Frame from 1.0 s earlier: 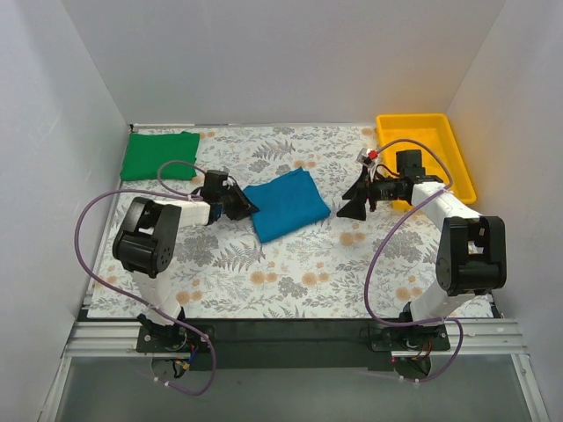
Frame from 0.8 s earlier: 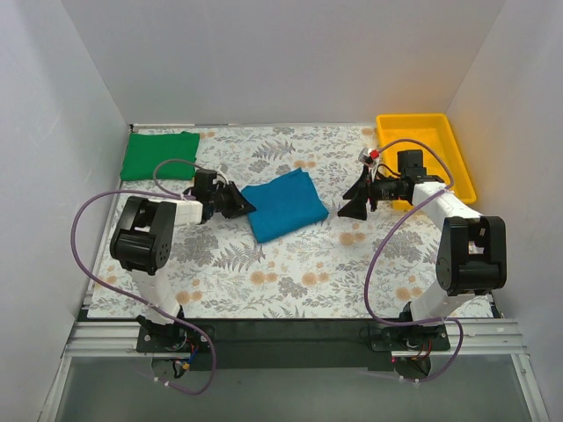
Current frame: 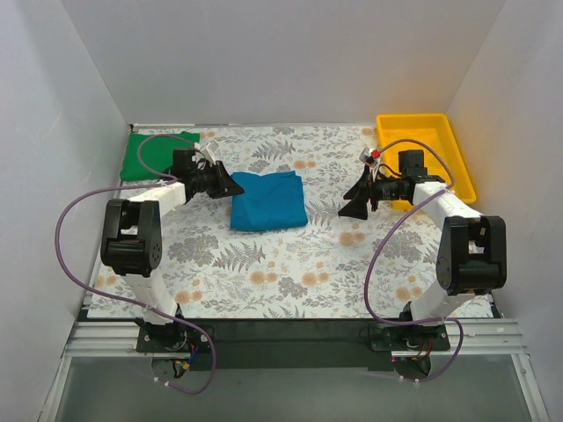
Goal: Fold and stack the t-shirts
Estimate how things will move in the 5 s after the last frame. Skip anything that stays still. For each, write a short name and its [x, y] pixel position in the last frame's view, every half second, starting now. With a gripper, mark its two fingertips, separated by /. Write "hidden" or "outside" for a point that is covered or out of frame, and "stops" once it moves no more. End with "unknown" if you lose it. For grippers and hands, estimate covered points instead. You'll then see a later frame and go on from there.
blue folded t-shirt: [268, 201] [265, 205] [265, 205] [270, 206] [256, 194] [224, 170] [211, 153] [204, 144] [196, 139] [195, 137] [192, 147]
robot's left gripper: [241, 191]/[243, 190] [227, 209]/[239, 201] [219, 201]/[233, 188] [235, 194]/[241, 189] [234, 188]/[236, 187] [200, 140]/[202, 140] [191, 127]/[194, 127] [173, 114]/[176, 114] [171, 114]/[174, 114] [170, 110]/[173, 110] [168, 118]/[171, 118]

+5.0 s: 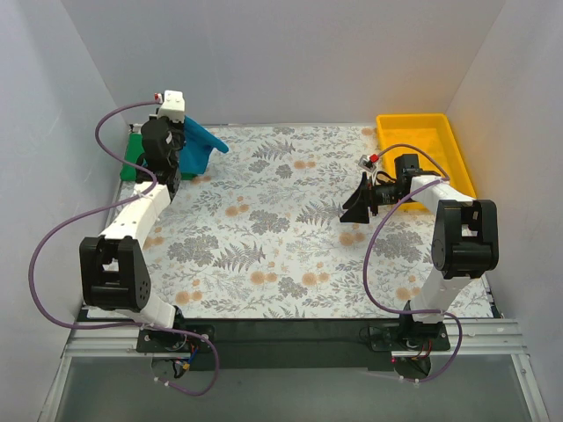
blue folded t-shirt: [192, 148] [190, 156] [186, 159] [181, 157] [175, 155] [169, 153] stops
robot's left gripper: [168, 119]/[171, 119] [168, 128]/[171, 128] [160, 126]/[162, 126] [150, 126]/[153, 126] [143, 122]/[146, 122] [136, 126]/[142, 125] [119, 124]/[145, 113] [160, 161]/[184, 151] [171, 197]/[198, 190] [175, 200]/[203, 196] [175, 199]/[203, 196]
robot's right gripper: [339, 218]/[342, 207] [339, 219]/[342, 207] [339, 219]/[342, 207] [339, 219]/[342, 208] [339, 220]/[341, 209] [339, 220]/[340, 210] [339, 221]/[341, 211] [348, 218]/[356, 202] [379, 197]/[405, 180] [401, 192]/[434, 191] [406, 194]/[440, 195]

